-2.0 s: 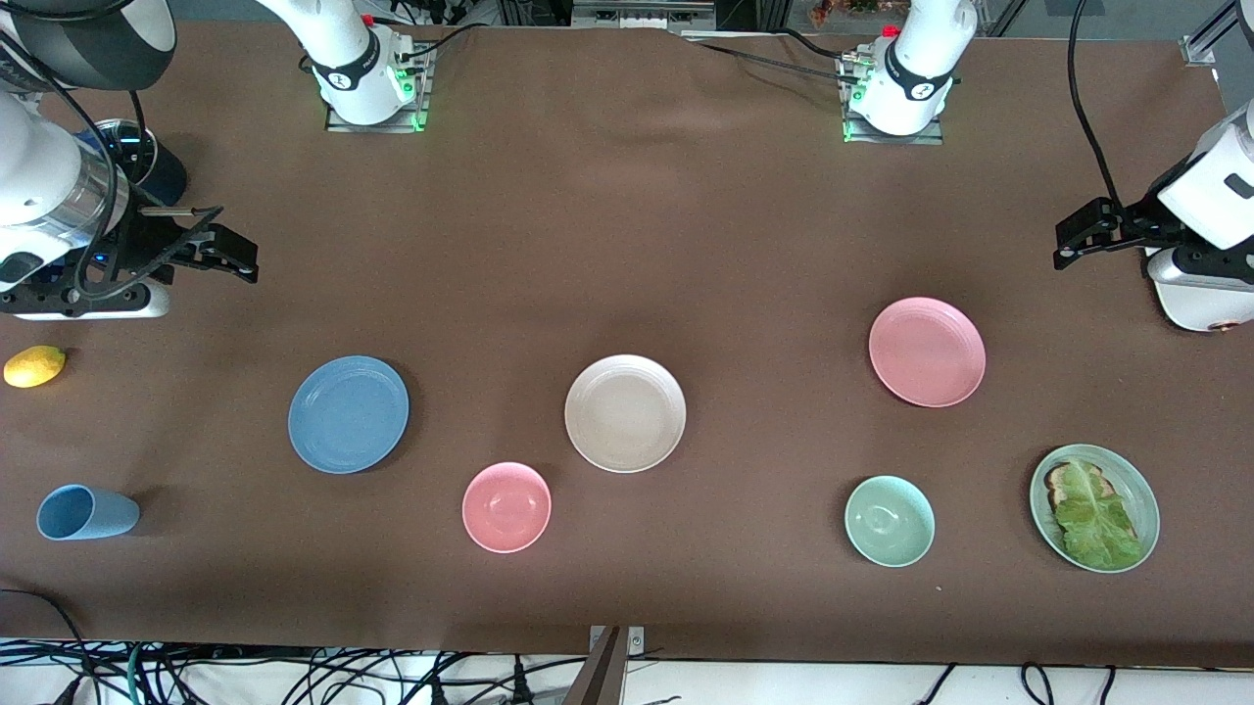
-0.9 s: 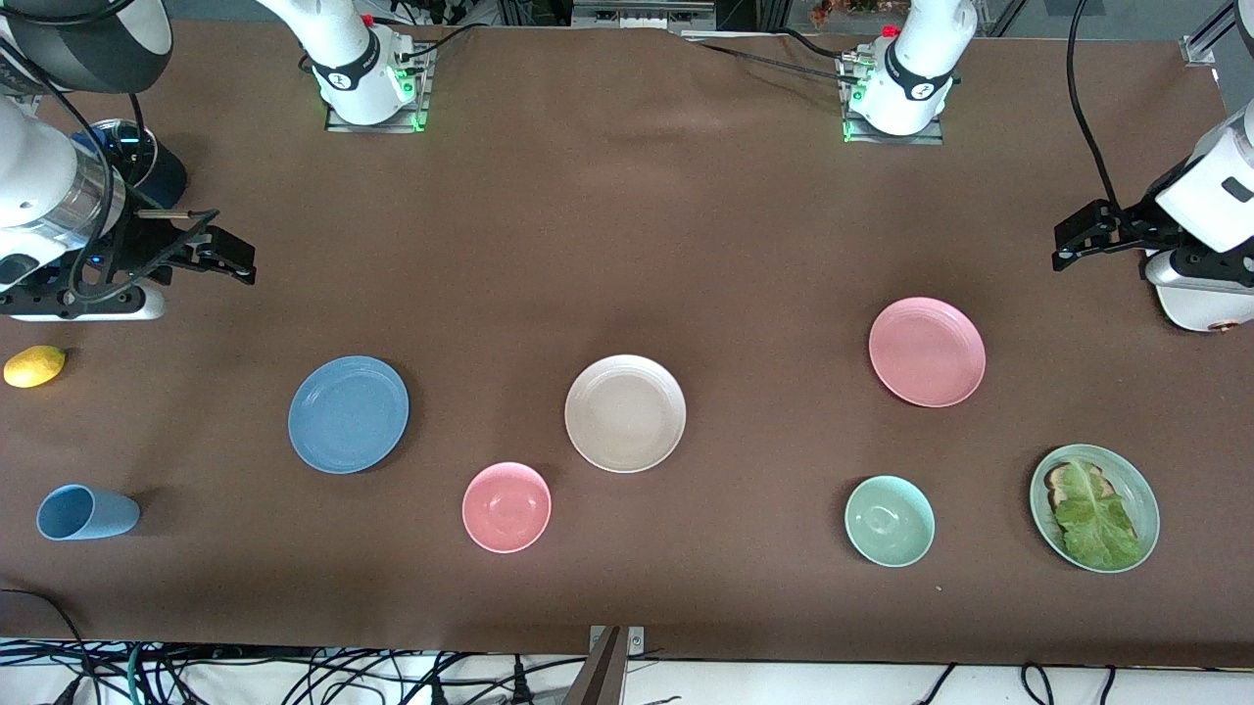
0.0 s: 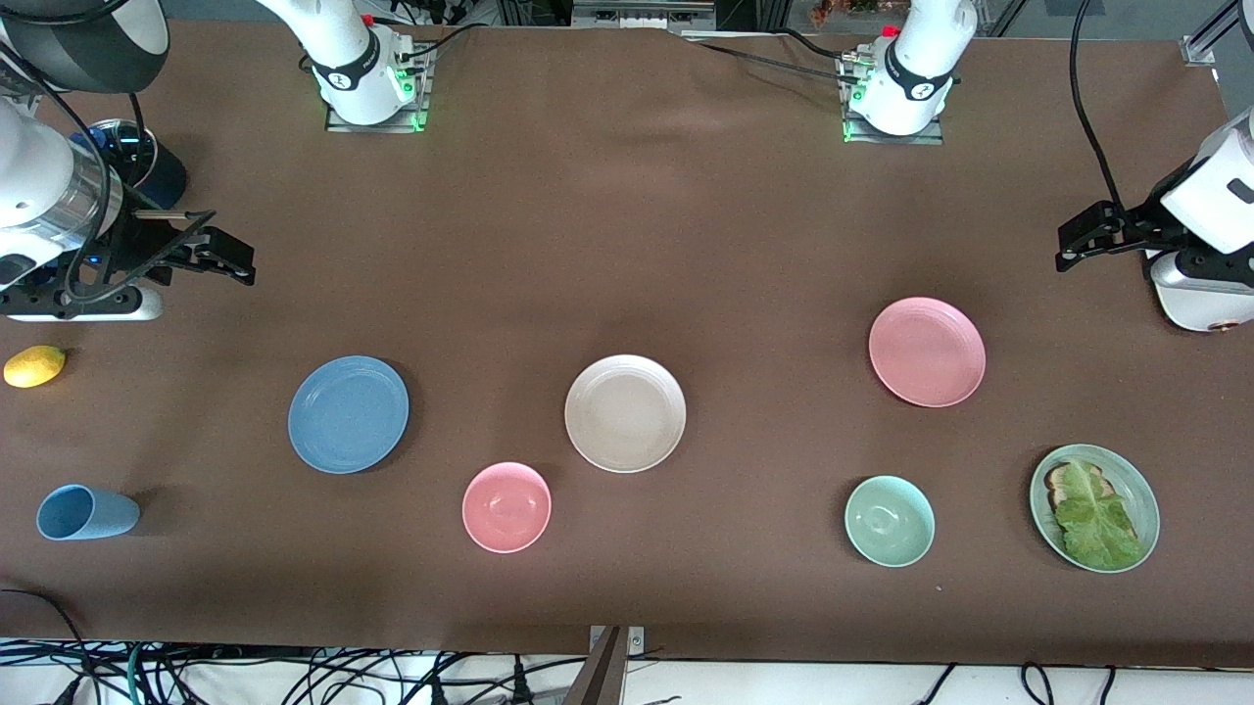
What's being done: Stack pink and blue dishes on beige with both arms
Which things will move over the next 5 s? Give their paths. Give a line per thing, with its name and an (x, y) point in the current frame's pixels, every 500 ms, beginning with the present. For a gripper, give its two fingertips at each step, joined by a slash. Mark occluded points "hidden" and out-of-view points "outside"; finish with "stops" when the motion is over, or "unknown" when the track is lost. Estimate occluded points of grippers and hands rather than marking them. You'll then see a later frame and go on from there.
pink plate: (927, 352) (927, 352) (927, 352) (927, 352) (927, 352) (927, 352) (927, 352) (924, 349) (908, 349) (834, 356) (730, 366)
robot's left gripper: (1061, 263)/(1142, 271) (1071, 264)/(1152, 271) (1046, 302)/(1116, 305) (991, 344)/(1049, 347) (976, 353)/(1029, 354) (960, 344)/(1010, 345) (962, 341)/(996, 343) (972, 346)/(979, 347) (972, 347)/(975, 347) (921, 347)/(924, 347) (786, 353)/(789, 352)
robot's right gripper: (172, 278)/(248, 277) (171, 278)/(247, 278) (167, 278)/(243, 279) (164, 278)/(240, 279) (149, 283)/(224, 286) (130, 300)/(205, 305) (119, 303)/(193, 309) (120, 305)/(195, 309) (138, 320)/(210, 324) (197, 364)/(263, 363) (255, 385)/(312, 384)

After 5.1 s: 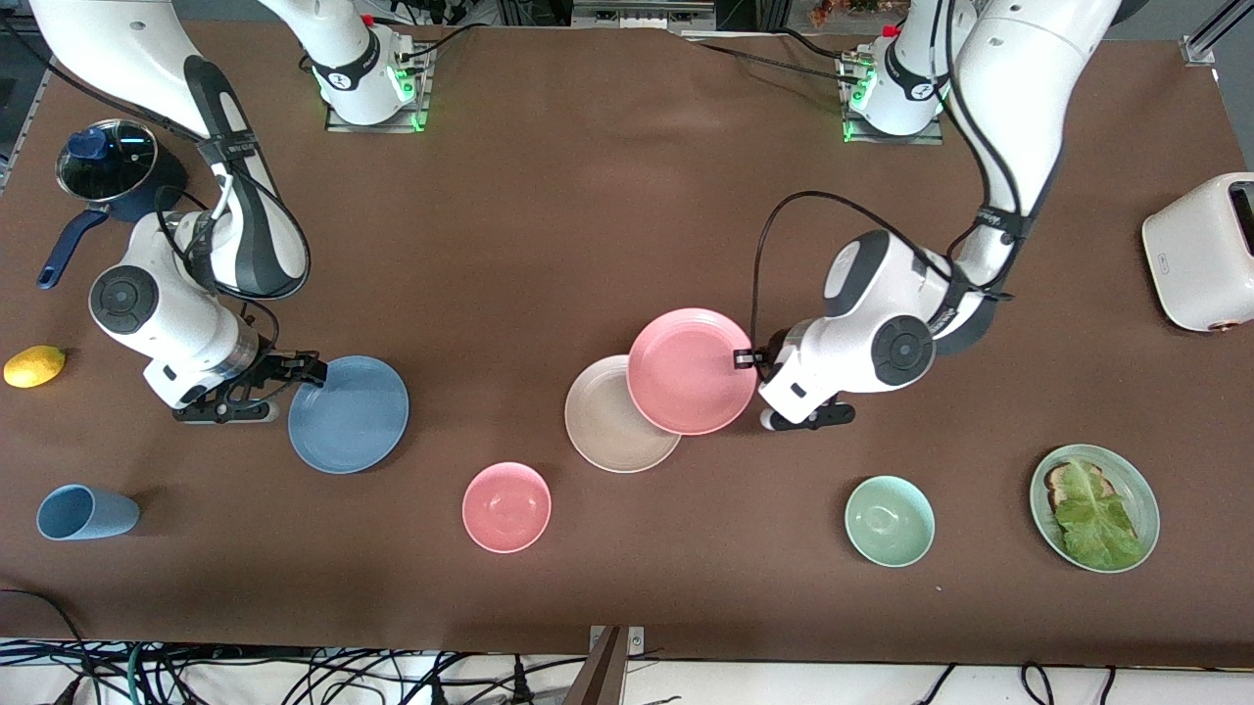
pink plate: (692, 370) (647, 383) (627, 399) (625, 411) stops
blue plate: (349, 413) (349, 413) (349, 413) (349, 413) (356, 411) (375, 410) (395, 409) (514, 402) (605, 396) (621, 392) (625, 397)
robot's left gripper: (751, 357)/(754, 357) (696, 364)/(699, 363) (678, 380)/(688, 378) (675, 398)/(720, 391) (704, 407)/(756, 395) (769, 405)/(823, 395) (846, 396)/(902, 390) (937, 377)/(995, 375) (1011, 341)/(1076, 342) (1025, 284)/(1100, 290) (1053, 255)/(1132, 260)
robot's right gripper: (262, 383)/(317, 381) (257, 395)/(309, 395) (266, 404)/(314, 406) (282, 408)/(311, 409) (298, 410)/(301, 410) (284, 420)/(287, 420) (326, 411)/(328, 411) (447, 392)/(450, 393) (544, 379)/(546, 379) (559, 371)/(561, 372) (567, 377)/(569, 378)

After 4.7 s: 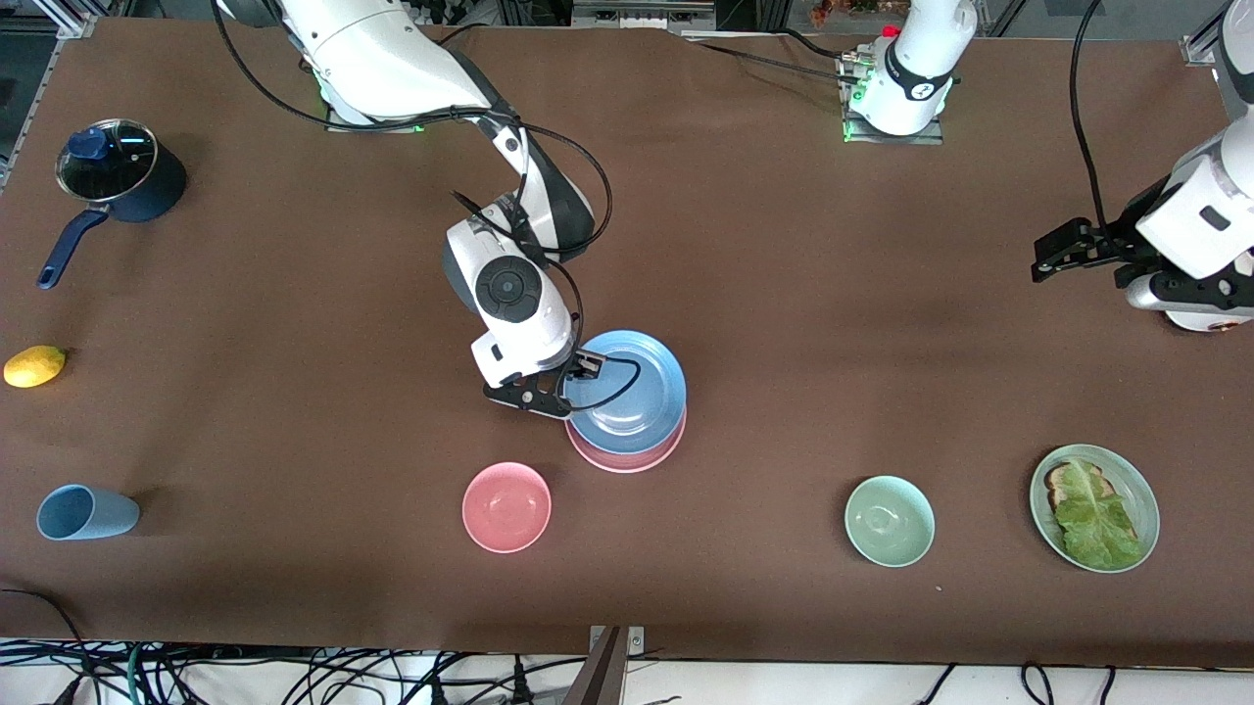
robot's left gripper: (1037, 272)/(1114, 278) (1056, 256)/(1134, 260) (1055, 256)/(1133, 260) (1055, 256)/(1133, 260) (1052, 256)/(1130, 261) (1048, 256)/(1126, 261) (1047, 256)/(1125, 261) (1047, 256)/(1125, 261) (1053, 258)/(1131, 263) stops
robot's right gripper: (566, 372)/(568, 373) (567, 378)/(569, 379) (565, 380)/(576, 383) (547, 379)/(588, 391) (469, 379)/(527, 391) (330, 318)/(401, 323) (224, 263)/(296, 267) (141, 243)/(218, 246) (149, 245)/(227, 246) (142, 245)/(220, 247) (127, 240)/(208, 243)

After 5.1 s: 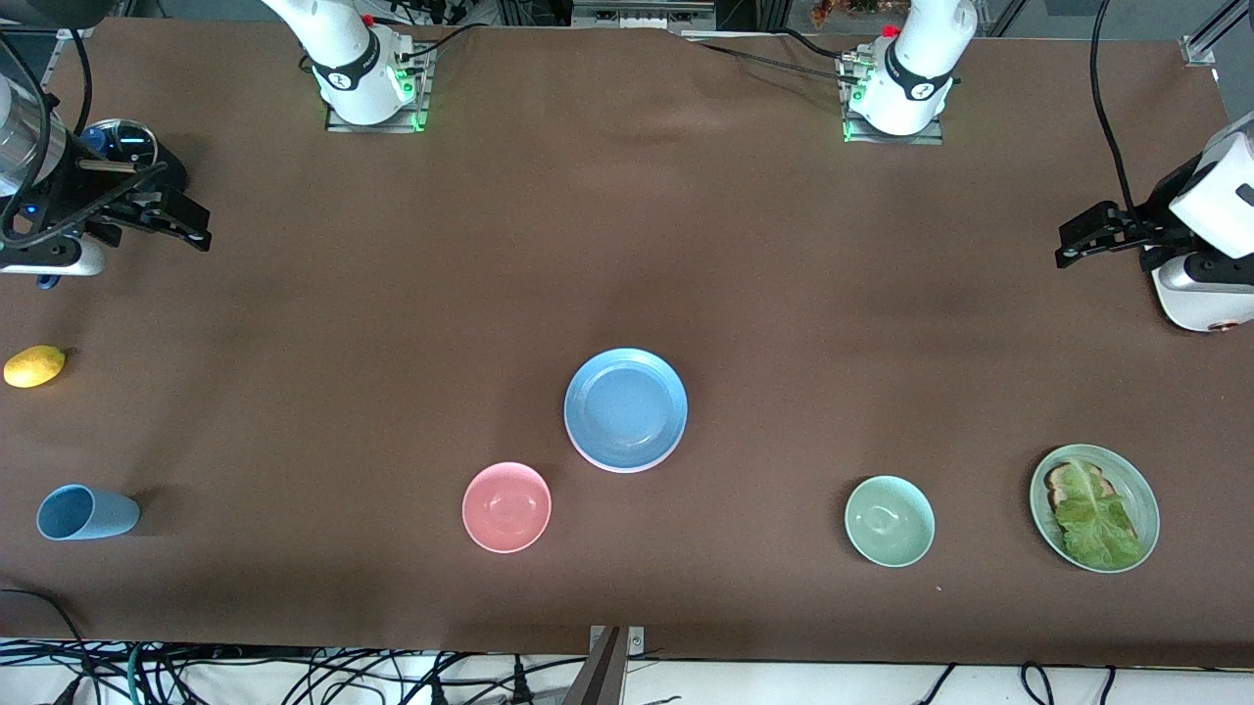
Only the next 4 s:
robot's right gripper: (123, 240)/(204, 244) (161, 252)/(240, 254) (212, 245)/(291, 245) stops

